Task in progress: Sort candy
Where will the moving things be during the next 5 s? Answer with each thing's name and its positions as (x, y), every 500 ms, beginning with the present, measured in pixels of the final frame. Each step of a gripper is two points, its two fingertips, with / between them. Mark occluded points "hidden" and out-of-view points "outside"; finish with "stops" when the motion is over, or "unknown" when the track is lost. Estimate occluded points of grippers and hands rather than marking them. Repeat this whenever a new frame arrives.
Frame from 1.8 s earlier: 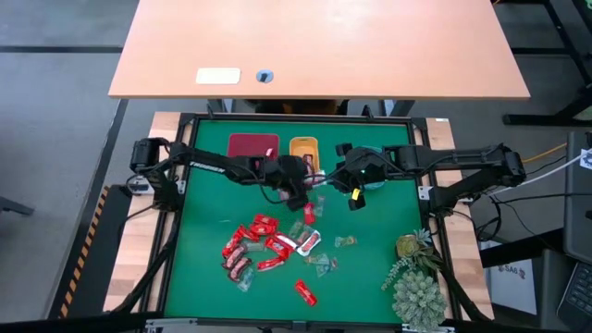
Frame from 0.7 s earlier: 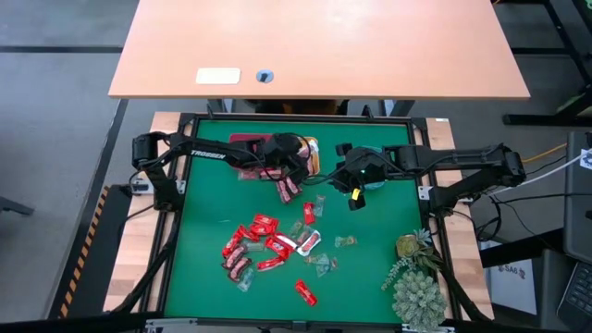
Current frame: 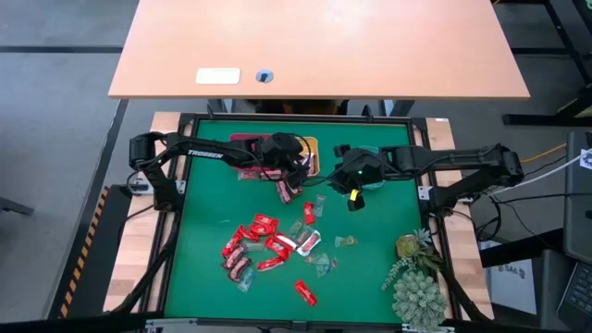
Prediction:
robot's left gripper: (305, 160)/(310, 169) (292, 161)/(296, 171) (283, 159)/(286, 170) stops
robot's right gripper: (328, 185)/(327, 180) (326, 197)/(322, 186) (323, 207)/(319, 197) (323, 212)/(317, 203) (319, 212)/(314, 203) (321, 206)/(316, 197) (322, 209)/(317, 200) (323, 209)/(318, 200) (322, 206)/(320, 203) (324, 203)/(323, 201) (341, 192)/(340, 190)

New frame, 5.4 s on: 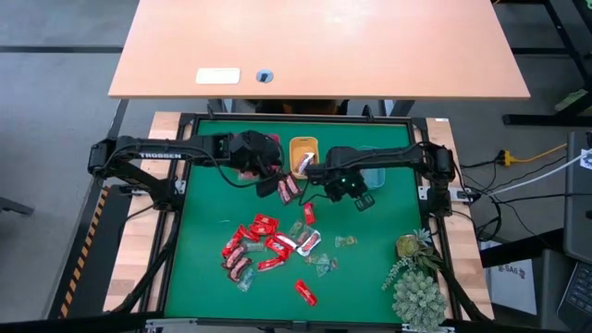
robot's left gripper: (284, 166)/(287, 177) (285, 179)/(287, 192) (285, 192)/(285, 205) (284, 196)/(284, 209) (275, 208)/(275, 220) (271, 223)/(270, 235) (273, 223)/(273, 235) (273, 225)/(273, 232) (273, 228)/(273, 229) (280, 228)/(280, 229) (294, 219)/(294, 220)
robot's right gripper: (360, 190)/(359, 188) (368, 176)/(367, 174) (370, 171)/(368, 165) (372, 178)/(369, 166) (363, 187)/(360, 175) (354, 193)/(352, 181) (337, 191)/(335, 179) (329, 203)/(324, 190) stops

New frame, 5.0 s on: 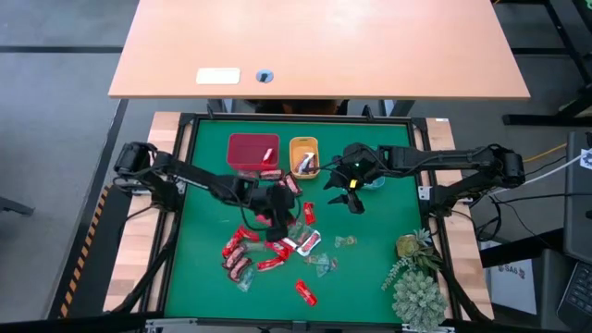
red KitKat bar: (309, 213) (309, 213) (309, 213) (309, 213) (309, 213) (308, 213) (308, 213) (307, 214) (307, 215) (297, 212) (273, 186)
robot's left gripper: (294, 219)/(294, 220) (296, 185)/(296, 186) (280, 152)/(280, 152) (268, 137)/(269, 139) (269, 137)/(271, 142) (275, 147)/(277, 151) (277, 153)/(280, 157) (278, 153)/(280, 158) (278, 154)/(280, 158) (265, 157)/(267, 162) (250, 175)/(252, 180)
robot's right gripper: (328, 203)/(324, 189) (328, 203)/(324, 189) (328, 203)/(324, 189) (328, 203)/(324, 189) (326, 202)/(323, 189) (314, 210)/(311, 197) (314, 209)/(312, 197) (310, 209)/(308, 200) (309, 208)/(309, 208) (298, 204)/(298, 204) (275, 180)/(275, 179)

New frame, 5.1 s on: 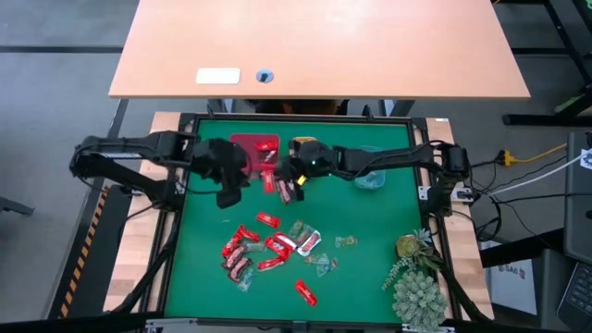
red KitKat bar: (268, 181) (263, 150) (264, 149) (265, 150) (270, 153) stops
robot's left gripper: (249, 181)/(250, 186) (246, 200)/(247, 206) (245, 205)/(245, 212) (245, 206)/(245, 212) (245, 206)/(245, 212) (242, 210)/(244, 215) (241, 215)/(242, 220) (243, 237)/(246, 245) (242, 254)/(247, 263) (240, 259)/(245, 267) (242, 260)/(247, 268)
robot's right gripper: (272, 172)/(272, 172) (268, 142)/(268, 141) (269, 142)/(269, 142) (269, 143)/(269, 143) (270, 144)/(271, 138) (268, 148)/(271, 139) (280, 168)/(281, 158) (313, 188)/(312, 177) (334, 204)/(332, 193) stops

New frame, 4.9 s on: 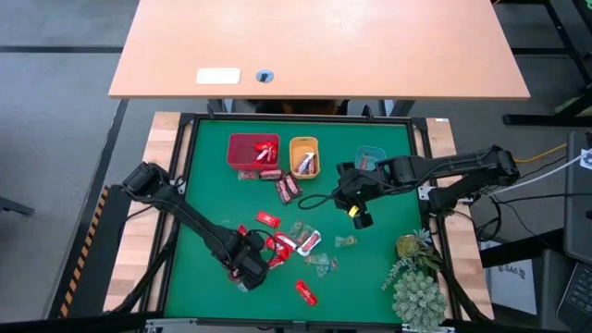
robot's left gripper: (242, 259)/(247, 267) (242, 260)/(247, 268) (245, 263)/(248, 267) (260, 258)/(262, 262) (292, 218)/(294, 222) (315, 165)/(318, 169) (308, 141)/(311, 144) stops
robot's right gripper: (337, 206)/(334, 196) (338, 207)/(335, 196) (338, 207)/(335, 196) (338, 207)/(335, 196) (346, 207)/(342, 196) (359, 201)/(357, 191) (360, 201)/(358, 190) (360, 204)/(358, 193) (360, 223)/(358, 213) (354, 235)/(353, 226) (346, 239)/(344, 230)

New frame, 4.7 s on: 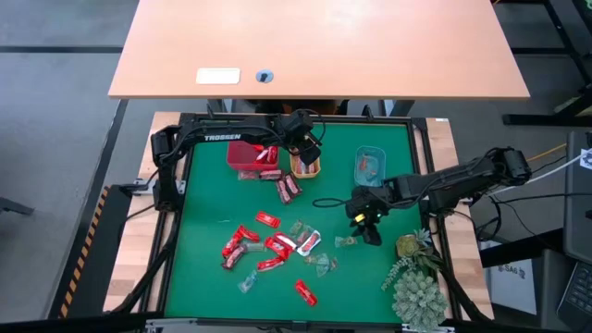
robot's left gripper: (305, 137)/(312, 145) (305, 137)/(312, 145) (305, 137)/(312, 145) (305, 137)/(312, 145) (305, 137)/(312, 145) (305, 137)/(312, 145) (306, 142)/(312, 151) (306, 167)/(308, 177) (306, 183)/(307, 194) (302, 194)/(303, 205) (298, 191)/(299, 203)
robot's right gripper: (351, 236)/(350, 227) (346, 243)/(344, 233) (347, 243)/(345, 234) (347, 243)/(345, 234) (347, 243)/(345, 234) (347, 240)/(346, 236) (348, 236)/(347, 232) (360, 202)/(360, 198) (372, 168)/(372, 164) (373, 166)/(375, 159) (373, 169)/(375, 156)

